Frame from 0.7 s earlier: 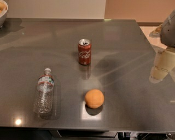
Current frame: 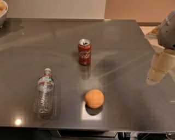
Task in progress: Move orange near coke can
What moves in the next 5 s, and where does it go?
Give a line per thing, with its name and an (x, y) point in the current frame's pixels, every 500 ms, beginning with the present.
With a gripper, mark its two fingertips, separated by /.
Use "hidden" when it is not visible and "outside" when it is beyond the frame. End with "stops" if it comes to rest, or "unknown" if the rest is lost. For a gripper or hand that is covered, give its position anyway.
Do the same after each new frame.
orange: (94, 99) (94, 99) (94, 99) (94, 99) (94, 99) (94, 99) (95, 98) (96, 93) (98, 80) (98, 69) (98, 65)
robot gripper: (150, 83)/(145, 37) (132, 92)/(126, 46) (115, 101)/(107, 56) (106, 110)/(97, 64) (102, 119)/(90, 72) (100, 120)/(89, 79) (97, 113)/(90, 85) (96, 102)/(92, 84) (96, 88)/(95, 73) (95, 77)/(96, 63) (94, 72)/(97, 60)

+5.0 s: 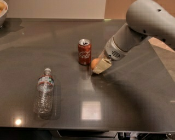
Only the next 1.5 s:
robot gripper: (94, 72)/(97, 60) (94, 71)/(97, 59) (94, 70)/(97, 58) (94, 74)/(100, 54)

